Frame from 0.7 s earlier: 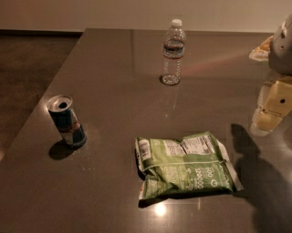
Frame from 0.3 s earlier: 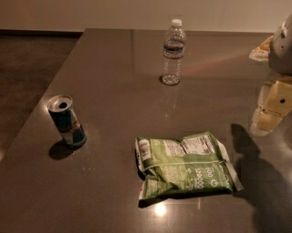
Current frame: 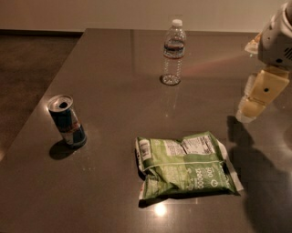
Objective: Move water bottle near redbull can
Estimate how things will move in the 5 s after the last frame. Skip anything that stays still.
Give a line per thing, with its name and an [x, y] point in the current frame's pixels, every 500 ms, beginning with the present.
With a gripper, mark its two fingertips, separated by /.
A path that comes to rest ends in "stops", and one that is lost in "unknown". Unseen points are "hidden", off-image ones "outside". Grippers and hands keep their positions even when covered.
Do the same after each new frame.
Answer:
clear plastic water bottle: [173, 54] [173, 54] [173, 54] [173, 54] [173, 54] [173, 54] [173, 54] [173, 54] [173, 54] [170, 56] [162, 60]
robot gripper: [242, 120]/[246, 49] [224, 104]/[237, 41] [208, 91]/[226, 37] [194, 80]/[214, 34] [179, 69]/[201, 30] [171, 62]/[191, 29] [167, 58]/[185, 30] [165, 56]/[181, 32] [164, 54]/[176, 35] [164, 53]/[172, 42] [157, 59]/[164, 46]

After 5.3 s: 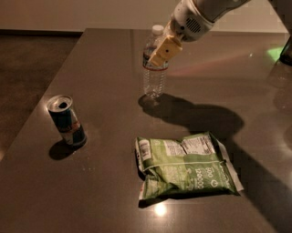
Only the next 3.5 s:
clear plastic water bottle: [155, 64] [138, 74] [119, 86] [106, 90] [99, 94] [96, 96] [94, 97] [87, 97]
robot gripper: [151, 64]/[158, 49] [136, 75]/[142, 57] [118, 87]/[122, 66] [105, 92]/[108, 70] [98, 96]/[101, 74] [94, 99]/[98, 76] [93, 100]/[97, 77] [103, 116]/[90, 57]

